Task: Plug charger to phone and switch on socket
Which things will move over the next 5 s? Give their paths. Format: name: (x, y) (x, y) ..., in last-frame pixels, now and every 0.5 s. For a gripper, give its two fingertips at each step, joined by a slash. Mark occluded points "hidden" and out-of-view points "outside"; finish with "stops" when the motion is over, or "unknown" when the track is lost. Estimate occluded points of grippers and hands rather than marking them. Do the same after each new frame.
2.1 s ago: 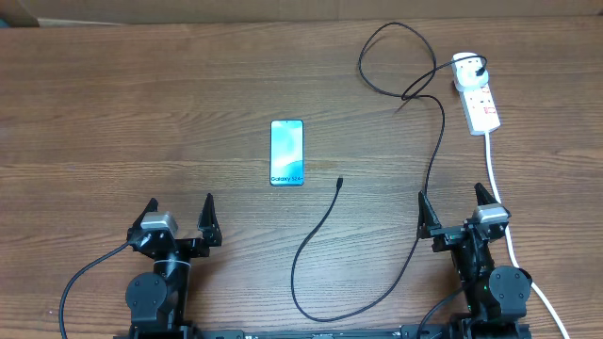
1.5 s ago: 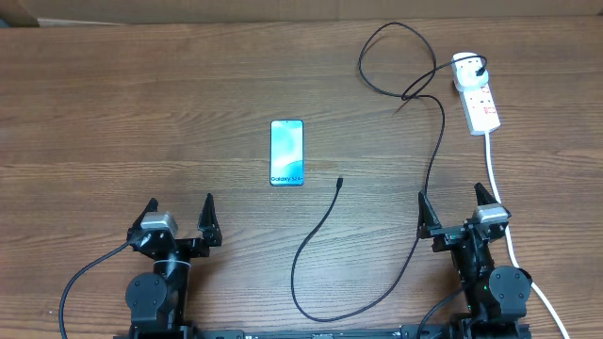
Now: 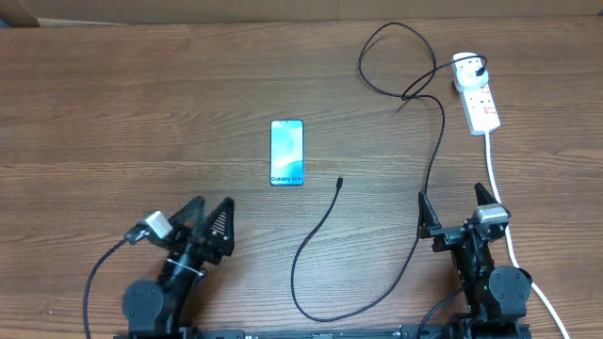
robot's left gripper: (202, 198)/(229, 200) (144, 185)/(181, 216) (170, 139)/(224, 144) (199, 141)/(261, 135) (251, 137)/(302, 131) (270, 143)/(315, 137) (265, 147)/(311, 143) (274, 141)/(320, 140) (264, 148)/(307, 145) (267, 152)/(309, 149) (265, 155)/(306, 152)

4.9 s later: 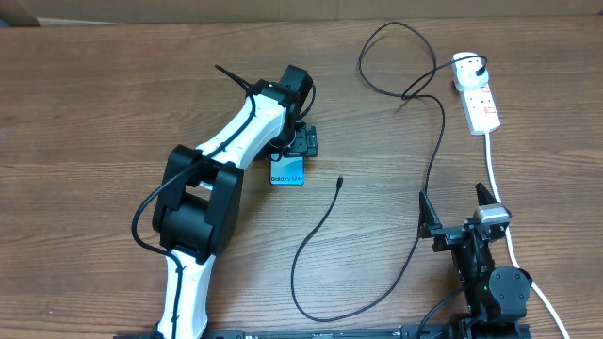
robot's left gripper: (266, 156)/(307, 153) (264, 155)/(305, 152) (265, 155)/(305, 153) (269, 155)/(303, 153) (271, 155)/(302, 153) (271, 155)/(302, 153) (270, 156)/(302, 154) (271, 156)/(301, 154) (272, 160)/(300, 158) (271, 160)/(299, 159) (282, 161)/(307, 152)

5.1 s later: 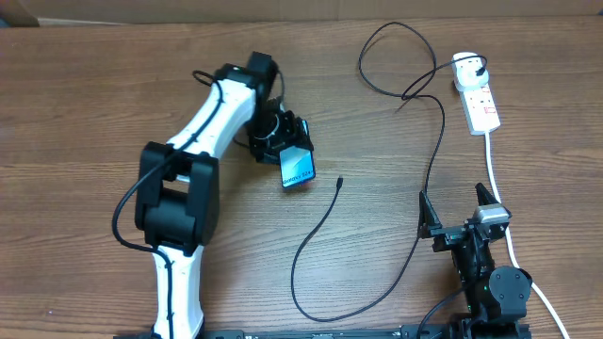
Galaxy phone with blue screen: (295, 154) (308, 135) (311, 108) (295, 100) (295, 100) (295, 100) (295, 100) (295, 99) (298, 101) (305, 105) (318, 112)
robot's left gripper: (284, 160)/(308, 148) (306, 144)/(319, 121) (308, 120)/(311, 89) (296, 113)/(297, 82) (296, 113)/(297, 82) (296, 113)/(297, 82) (296, 113)/(297, 82) (296, 113)/(297, 81) (299, 115)/(301, 83) (299, 116)/(301, 83) (318, 124)/(326, 94)
robot's right gripper: (425, 193)/(476, 185) (425, 193)/(476, 185) (425, 193)/(476, 185) (425, 193)/(476, 185) (425, 193)/(476, 185) (422, 194)/(473, 185) (398, 249)/(413, 203) (407, 192)/(445, 169) (336, 144)/(384, 134) (316, 132)/(362, 127) (298, 143)/(346, 138)

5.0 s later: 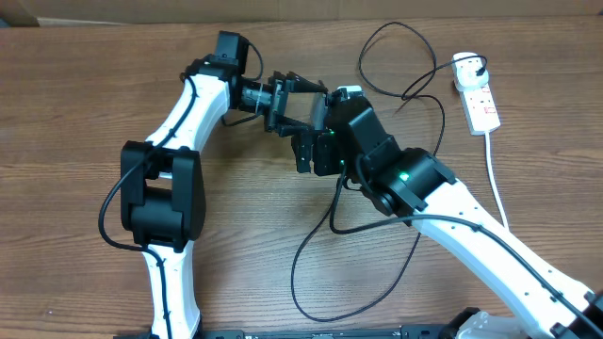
Galaxy phone with blue screen: (318, 112) (318, 113) (318, 113) hidden hidden hidden hidden hidden hidden hidden (336, 107)
robot's left gripper: (317, 124)/(325, 94) (319, 125)/(327, 96) (320, 126)/(328, 97) (323, 128)/(332, 99) (323, 128)/(332, 98) (323, 127)/(332, 99) (323, 127)/(332, 99) (324, 127)/(333, 99) (324, 127)/(333, 99) (322, 130)/(334, 95) (286, 112)/(303, 76)
robot's right gripper: (298, 143)/(347, 138) (312, 123)/(352, 128) (315, 119)/(345, 124) (322, 118)/(349, 123) (324, 119)/(341, 122) (324, 121)/(335, 123) (325, 121)/(333, 123) (326, 122)/(332, 123) (328, 122)/(332, 123) (331, 123)/(331, 123) (342, 122)/(342, 122)

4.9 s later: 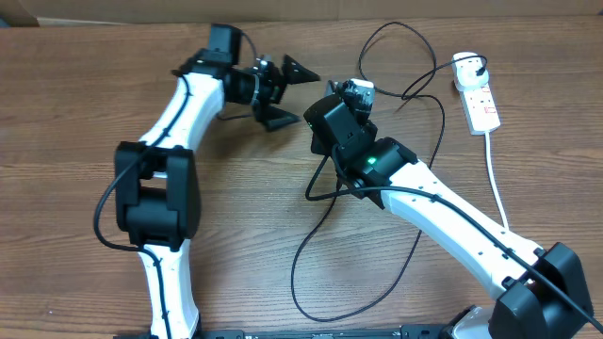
Galaxy phone with blue screen: (334, 108) (354, 99) (313, 83) (297, 68) (296, 52) (285, 51) (274, 52) (269, 50) (258, 59) (233, 85) (209, 110)
robot's left gripper: (299, 116)/(316, 79) (198, 102)/(242, 75) (153, 129)/(202, 98) (244, 93)/(280, 66) (252, 81)/(272, 39) (265, 63)/(274, 33) (268, 58)/(274, 36) (268, 55)/(272, 40) (269, 51)/(270, 49) (263, 49)/(263, 49) (201, 108)/(201, 108)
robot's right gripper: (338, 123)/(338, 123) (362, 113)/(362, 113) (333, 91)/(333, 91) (317, 75)/(317, 75) (319, 58)/(319, 58) (296, 66)/(296, 66) (293, 66)/(293, 66) (288, 66)/(288, 66) (288, 64)/(288, 64) (277, 62)/(280, 99) (332, 123)/(361, 158)

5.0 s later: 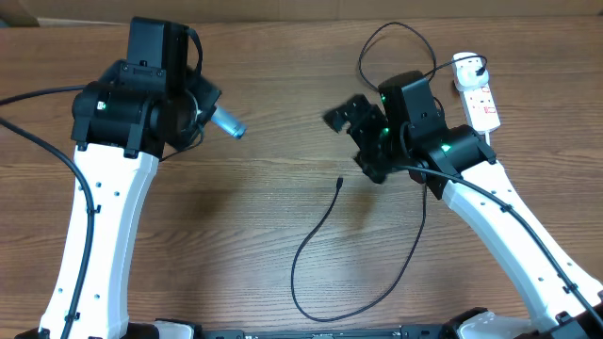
Galaxy phone with blue screen: (209, 110) (250, 113) (262, 105) (246, 94) (219, 114) (203, 126) stops
robot's left gripper: (201, 108)/(201, 108) (255, 129)/(255, 129) (268, 97)/(268, 97) (239, 101)/(239, 101) (205, 125)/(205, 125) stops
robot's right gripper: (332, 123)/(361, 158) (393, 149)/(430, 180) (422, 154)/(457, 187) (393, 170)/(427, 191) (350, 189)/(370, 199) (342, 187)/(356, 196) (338, 190)/(350, 197) (336, 189)/(345, 196) (336, 190)/(341, 194) (338, 192)/(340, 194) (337, 197)/(337, 197)

